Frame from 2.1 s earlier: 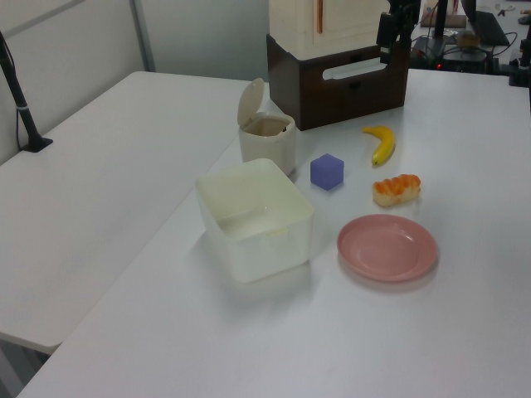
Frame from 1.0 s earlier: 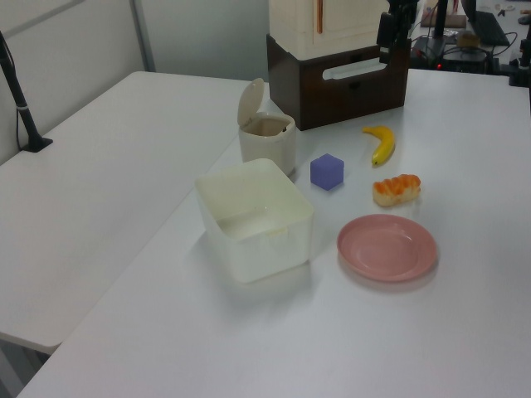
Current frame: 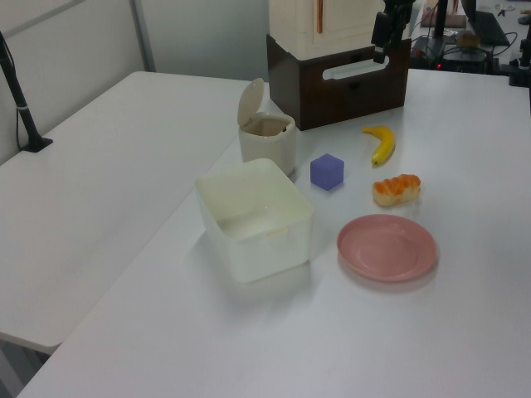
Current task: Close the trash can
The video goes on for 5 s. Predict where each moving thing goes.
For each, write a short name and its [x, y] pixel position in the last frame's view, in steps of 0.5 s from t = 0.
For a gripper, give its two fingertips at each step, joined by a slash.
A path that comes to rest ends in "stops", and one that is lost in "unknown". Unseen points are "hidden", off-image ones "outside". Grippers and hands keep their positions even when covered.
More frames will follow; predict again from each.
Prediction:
gripper: [393, 47]/[378, 62] [393, 48]/[378, 62] [397, 49]/[382, 63] [383, 51]/[372, 61] [321, 65]/[321, 65] [287, 58]/[286, 58] [250, 60]/[250, 59] [240, 53]/[239, 52] [242, 74]/[241, 74] [262, 96]/[262, 96] [284, 111]/[283, 111]

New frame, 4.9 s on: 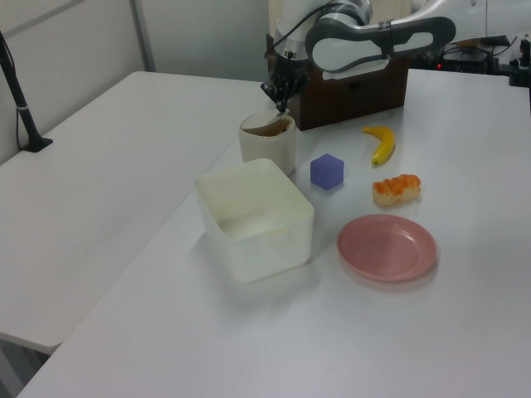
small cream trash can: [268, 144] [269, 145] [268, 144] [255, 143] stops
gripper: [279, 108]/[279, 108] [293, 122]/[292, 122] [296, 123]/[296, 124] [280, 122]/[280, 122] [271, 116]/[271, 116] [262, 104]/[262, 104] [264, 121]/[264, 121] [265, 119]/[263, 120] [283, 61]/[278, 61] [367, 58]/[360, 63] [406, 41]/[391, 51]

